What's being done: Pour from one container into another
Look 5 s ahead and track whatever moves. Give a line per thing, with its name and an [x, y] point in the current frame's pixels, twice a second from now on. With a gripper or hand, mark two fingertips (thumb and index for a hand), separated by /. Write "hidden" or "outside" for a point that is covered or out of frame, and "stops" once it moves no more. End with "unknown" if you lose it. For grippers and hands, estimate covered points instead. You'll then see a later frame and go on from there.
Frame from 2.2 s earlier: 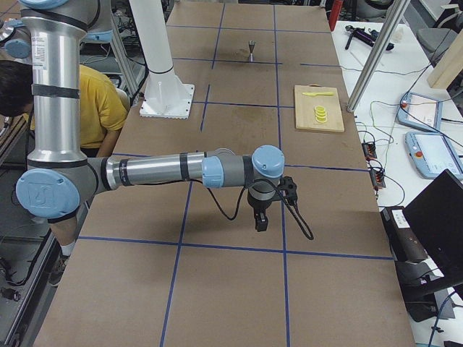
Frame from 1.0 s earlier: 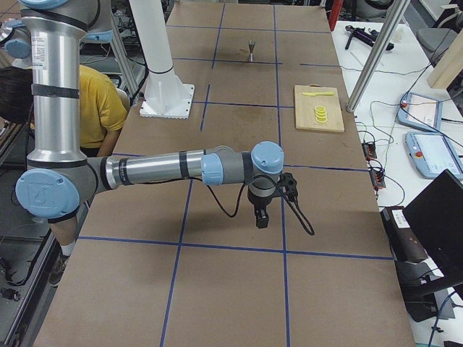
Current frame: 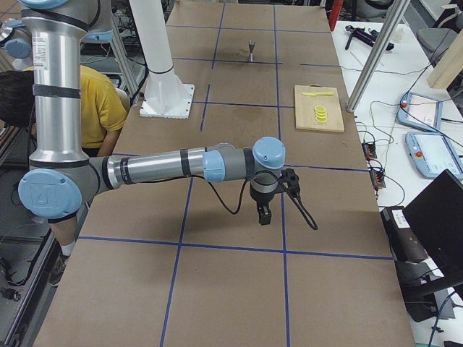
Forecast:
robot's left gripper: outside outside/[266, 2] [268, 15]/[264, 19] [259, 29]/[256, 34] [251, 35]/[250, 40] [248, 33]/[248, 38] [245, 37]/[245, 44] [246, 44]/[246, 51] [247, 49]/[247, 56] stops
robot's right gripper: [256, 199]/[262, 222] [257, 196]/[264, 219] [261, 198]/[272, 219] [256, 191]/[266, 213] [253, 187]/[264, 209] stops

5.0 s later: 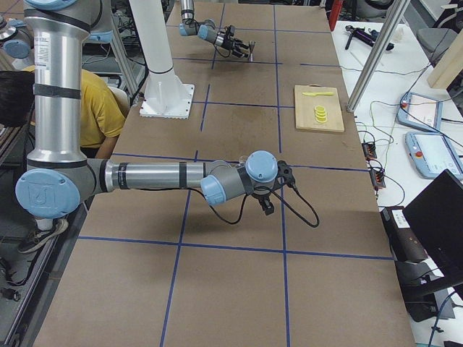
steel jigger: [251, 51] [251, 51] [251, 51] [251, 51] [252, 50] [253, 49] [254, 48] [255, 47] [257, 42] [258, 40] [258, 38]
green-handled reacher tool: hidden hidden hidden hidden hidden hidden [65, 234] [55, 238] [78, 220] stops
robot's left gripper: [248, 52]/[248, 60] [251, 51]/[251, 59] [252, 52]/[253, 60] [253, 54]/[254, 59] [254, 56]/[254, 58] [255, 55]/[255, 57] [256, 54]/[256, 56] [256, 52]/[256, 54] [259, 47]/[259, 48] [260, 44]/[260, 45] [260, 43]/[260, 44]

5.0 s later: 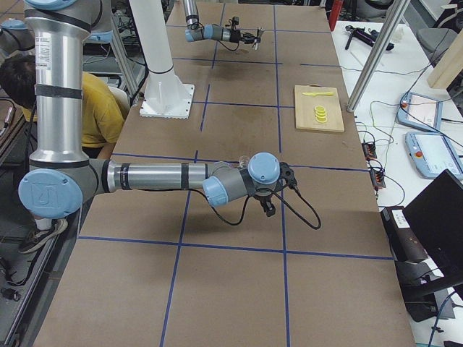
steel jigger: [258, 38] [258, 38] [258, 38] [258, 38] [259, 38] [259, 39] [260, 40] [260, 44] [260, 47] stops
green-handled reacher tool: [79, 220] [81, 216] [83, 212] [81, 212] [81, 212] [82, 211] hidden hidden hidden hidden hidden
robot's left gripper: [260, 43]/[260, 44] [260, 43]/[260, 44] [260, 43]/[260, 44] [260, 43]/[260, 44] [260, 43]/[260, 44] [260, 43]/[260, 44] [260, 43]/[260, 44] [261, 48]/[261, 49] [261, 52]/[261, 54] stops
robot's right gripper: [256, 188]/[267, 210] [256, 189]/[267, 211] [256, 189]/[267, 211] [256, 190]/[267, 211] [256, 190]/[267, 211] [256, 190]/[267, 211] [257, 188]/[268, 209] [263, 178]/[275, 198] [259, 159]/[266, 177] [241, 145]/[245, 163] [234, 147]/[235, 163]

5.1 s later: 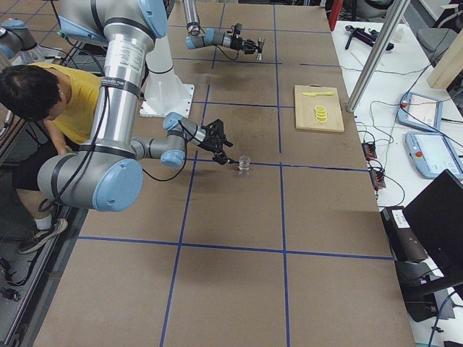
steel jigger: [260, 49] [260, 49] [260, 49] [260, 49] [260, 49] [260, 49] [261, 50] [261, 52] [262, 60] [262, 67] [262, 73]
small clear glass cup: [245, 164] [245, 164] [245, 164] [245, 164] [245, 164] [245, 163] [249, 154] [254, 141] [263, 118] [272, 95] [271, 87]
green-handled reacher tool: hidden [77, 194] [78, 197] [79, 200] [80, 201] [80, 203] [61, 213] [43, 209] [31, 172] [18, 135] [18, 132]
hand on the left: [71, 150]/[67, 156] [72, 152]/[67, 158] [74, 152]/[69, 159] [76, 153]/[71, 160] [77, 154]/[72, 161] [78, 155]/[73, 162] [82, 155]/[76, 162] [85, 156]/[78, 163] [85, 157]/[79, 165] stops
hand on the right: outside outside outside [77, 205]/[81, 213] [77, 204]/[81, 212] [78, 203]/[81, 211] [66, 195]/[71, 202] [55, 183]/[60, 189] [47, 160]/[49, 167] [40, 138]/[38, 145] [39, 136]/[37, 142]
robot's left gripper: [261, 53]/[261, 55] [262, 53]/[261, 55] [262, 53]/[262, 55] [262, 53]/[262, 55] [262, 53]/[262, 55] [262, 53]/[262, 55] [262, 53]/[262, 55] [263, 55]/[263, 57] [264, 60]/[263, 63] [264, 70]/[263, 73] [265, 76]/[264, 78]
robot's right gripper: [233, 147]/[234, 163] [235, 151]/[236, 165] [236, 153]/[237, 167] [241, 155]/[242, 168] [247, 158]/[247, 170] [249, 161]/[249, 169] [249, 159]/[249, 166] [259, 142]/[260, 149] [272, 118]/[273, 125] [274, 96]/[275, 102] [272, 84]/[272, 89]

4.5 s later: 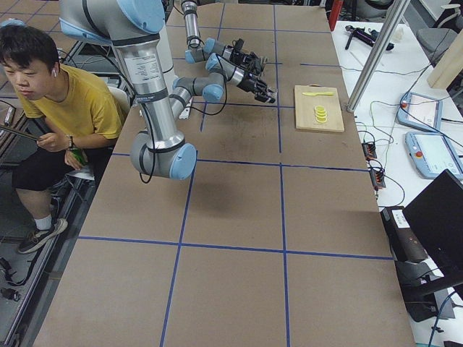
steel jigger: [262, 67] [262, 73] [263, 78] [263, 81] [262, 83] stops
small clear glass cup: [272, 95] [271, 87] [270, 79] [271, 76] [272, 76] [273, 75] [273, 74] stops
green-handled reacher tool: [18, 134] [18, 132] [18, 130] [18, 133] [18, 138] [18, 143] [17, 143] stops
hand on the right: [40, 137]/[38, 144] [39, 136]/[37, 142] [39, 134]/[36, 140] [36, 136]/[33, 142] [31, 139]/[29, 145] [26, 142]/[25, 147] stops
robot's left gripper: [264, 70]/[263, 73] [265, 76]/[264, 79] [266, 83]/[265, 86] [265, 86]/[264, 89] stops
robot's right gripper: [274, 95]/[275, 102] [272, 84]/[272, 89] [271, 80]/[272, 84] [273, 79]/[274, 82] [274, 79]/[276, 82] [274, 79]/[276, 81] [274, 77]/[276, 79] stops

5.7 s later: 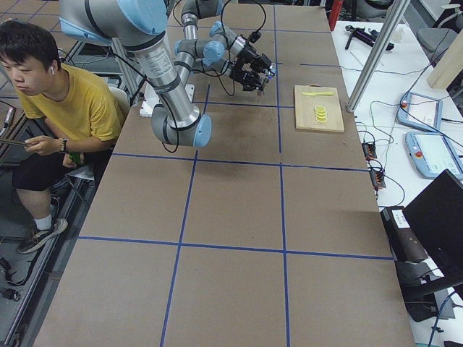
steel jigger: [263, 85] [263, 85] [263, 85] [263, 85] [263, 85] [263, 85] [263, 85] [263, 85] [264, 82] [266, 73] [268, 65]
small clear glass cup: [271, 71] [270, 70] [270, 69] [269, 69] [269, 69] [269, 68] [270, 67] [270, 66] [271, 70] [272, 79] [273, 87]
green-handled reacher tool: [14, 143] [33, 170] [52, 196] [69, 220] [68, 218] [69, 216] [73, 215] [77, 214] stops
hand on the left: [81, 158]/[74, 166] [75, 164]/[69, 172] [69, 170]/[63, 177] [63, 175]/[57, 182] [64, 173]/[57, 178] [62, 165]/[54, 170] [51, 150]/[43, 154] [41, 135]/[32, 138] [40, 135]/[32, 137] [52, 154]/[46, 158] [64, 171]/[59, 176]
hand on the right: [26, 141]/[25, 148] [42, 158]/[42, 165] [58, 174]/[59, 181] [72, 189]/[74, 197] [73, 190]/[74, 197] [73, 191]/[74, 197] [73, 192]/[73, 199] stops
robot's left gripper: [264, 89]/[263, 92] [264, 89]/[263, 92] [264, 89]/[263, 92] [264, 89]/[263, 92] [264, 89]/[263, 92] [264, 89]/[263, 92] [264, 89]/[263, 92] [264, 89]/[263, 92] [264, 89]/[263, 92] [266, 82]/[264, 85] [270, 69]/[268, 72]
robot's right gripper: [271, 76]/[275, 73] [271, 75]/[276, 72] [271, 75]/[276, 71] [271, 73]/[276, 69] [271, 73]/[276, 68] [271, 73]/[277, 68] [271, 73]/[277, 67] [271, 72]/[277, 66] [271, 70]/[277, 66] [272, 76]/[276, 76] [274, 92]/[277, 95]

